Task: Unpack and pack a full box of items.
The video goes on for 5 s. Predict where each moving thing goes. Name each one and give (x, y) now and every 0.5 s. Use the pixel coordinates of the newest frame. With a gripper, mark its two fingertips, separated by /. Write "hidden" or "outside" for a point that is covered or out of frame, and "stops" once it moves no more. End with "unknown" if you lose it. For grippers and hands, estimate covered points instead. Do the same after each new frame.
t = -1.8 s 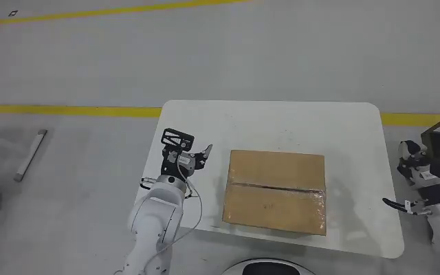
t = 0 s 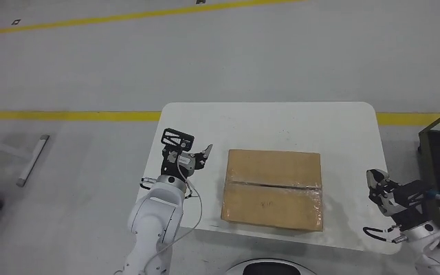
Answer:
cardboard box: (272, 190) (272, 184) (274, 183) (261, 183) (248, 183) stops
clear tape strip: (274, 186) (274, 179) (275, 178) (263, 178) (251, 178) stops
robot's left gripper: (169, 133)/(214, 148) (169, 133)/(214, 148) (169, 133)/(214, 148) (169, 133)/(214, 148) (169, 133)/(214, 148) (169, 133)/(214, 148) (236, 141)/(269, 178) (241, 142)/(272, 179) (264, 154)/(292, 196) (270, 162)/(293, 203) (270, 166)/(283, 191)
robot's right gripper: (367, 170)/(367, 170) (367, 170)/(367, 170) (350, 179)/(350, 179) (312, 184)/(312, 184) (294, 184)/(294, 184) (312, 173)/(313, 173) (355, 164)/(355, 164) (358, 167)/(358, 167) (351, 165)/(351, 165) stops

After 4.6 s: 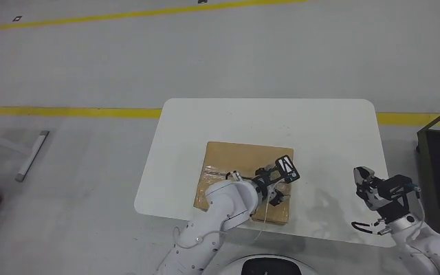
clear tape strip: (247, 177) (247, 177) (240, 175) (222, 170) (203, 165) (183, 162) (163, 159) (143, 157) (181, 156) (188, 155) (188, 155)
robot's left gripper: (269, 163)/(289, 201) (272, 168)/(282, 188) (279, 176)/(280, 176) (260, 162)/(260, 163) (200, 147)/(200, 148) (149, 142)/(149, 142) (122, 144)/(123, 144) (95, 140)/(132, 146) (103, 140)/(154, 155) (221, 152)/(250, 189) (234, 153)/(255, 190)
robot's right gripper: (354, 168)/(354, 168) (351, 168)/(352, 168) (350, 168)/(350, 168) (343, 165)/(344, 165) (340, 167)/(341, 167) (341, 168)/(342, 167) (344, 169)/(345, 169) (346, 169)/(346, 169) (345, 168)/(345, 168) (347, 167)/(347, 166) (350, 169)/(351, 169)

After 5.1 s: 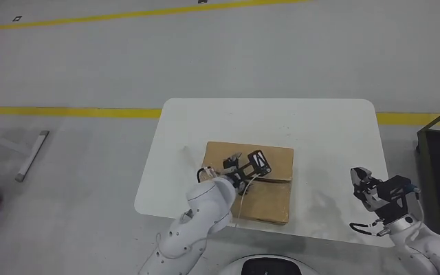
cardboard box: (245, 183) (245, 183) (250, 182) (258, 181) (263, 180) stops
robot's left gripper: (232, 151)/(252, 188) (229, 147)/(245, 180) (245, 158)/(245, 159) (258, 159)/(259, 161) (249, 101)/(261, 140) (244, 86)/(257, 123) (243, 93)/(254, 128) (248, 89)/(262, 125) (239, 108)/(265, 145) (228, 147)/(257, 187) (223, 151)/(250, 192)
robot's right gripper: (351, 169)/(351, 169) (350, 169)/(351, 169) (349, 169)/(349, 168) (356, 167)/(356, 167) (361, 166)/(361, 166) (365, 165)/(366, 165) (365, 164)/(366, 164) (365, 163)/(365, 163) (357, 162)/(358, 162) (326, 187)/(326, 187) (320, 190)/(320, 189)

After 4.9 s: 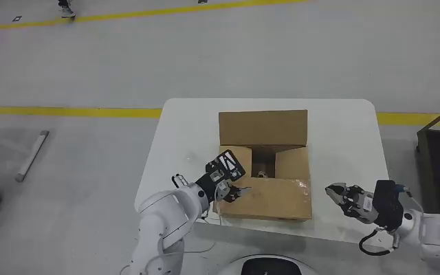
robot's left gripper: (223, 151)/(250, 192) (223, 151)/(250, 192) (223, 151)/(250, 192) (223, 151)/(250, 192) (223, 151)/(250, 192) (223, 151)/(250, 192) (223, 151)/(250, 192) (220, 143)/(251, 184) (236, 144)/(262, 186) (244, 153)/(265, 199) (248, 171)/(266, 220)
robot's right gripper: (324, 188)/(324, 188) (305, 187)/(305, 187) (306, 188)/(306, 187) (310, 174)/(310, 173) (303, 175)/(308, 171) (296, 179)/(301, 174) (296, 201)/(299, 193) (299, 204)/(299, 204) (301, 205)/(301, 205) (310, 209)/(319, 176) (308, 202)/(313, 181)

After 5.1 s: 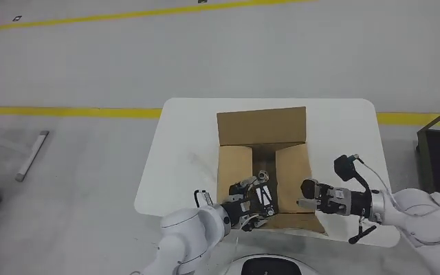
cardboard box: (265, 179) (265, 180) (265, 180) (265, 180) (265, 180) (265, 180) (262, 180) (257, 181) (264, 182) (274, 181) (279, 184)
small white spray bottle: (254, 183) (254, 183) (254, 183) (254, 183) (254, 183) (254, 183) hidden hidden (257, 183) (262, 184) (268, 185)
round metal flange: (263, 177) (263, 177) (263, 177) (263, 177) (263, 177) (263, 177) hidden (259, 177) (265, 178) (271, 177) (277, 179)
robot's left gripper: (248, 175)/(265, 224) (233, 170)/(252, 217) (231, 162)/(251, 208) (246, 152)/(265, 197) (246, 154)/(265, 198) (244, 155)/(262, 193) (243, 157)/(259, 193) (235, 161)/(242, 177) (244, 167)/(244, 167) (254, 164)/(254, 165) (246, 161)/(247, 162)
robot's right gripper: (298, 206)/(303, 187) (291, 226)/(291, 225) (295, 206)/(295, 206) (333, 171)/(333, 171) (328, 174)/(329, 174) (315, 176)/(315, 176) (314, 179)/(314, 179) (313, 179)/(314, 179) (314, 177)/(314, 177) (315, 157)/(315, 157) (306, 168)/(306, 168)

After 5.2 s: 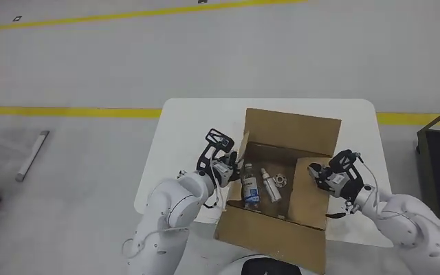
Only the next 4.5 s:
cardboard box: (281, 185) (283, 186) (283, 186) (283, 186) (276, 186) (270, 186) stops
clear bottle with blue label: (251, 188) (256, 188) (254, 188) (254, 188) (251, 190) (244, 191) (241, 190) stops
small white spray bottle: (271, 186) (274, 186) (274, 186) (274, 186) (267, 186) (259, 187) stops
robot's left gripper: (236, 157)/(244, 162) (187, 146)/(224, 168) (185, 152)/(220, 174) (187, 147)/(224, 172) (211, 139)/(249, 173) (262, 146)/(293, 191) (291, 170)/(313, 218) (290, 170)/(316, 211) (275, 174)/(303, 191) (278, 182)/(304, 195)
robot's right gripper: (307, 168)/(307, 168) (311, 167)/(311, 167) (312, 168)/(312, 168) (347, 156)/(348, 156) (327, 175)/(327, 174) (316, 173)/(316, 173) (336, 174)/(336, 174) (335, 177)/(335, 177) (332, 180)/(332, 180) (322, 185)/(322, 185)

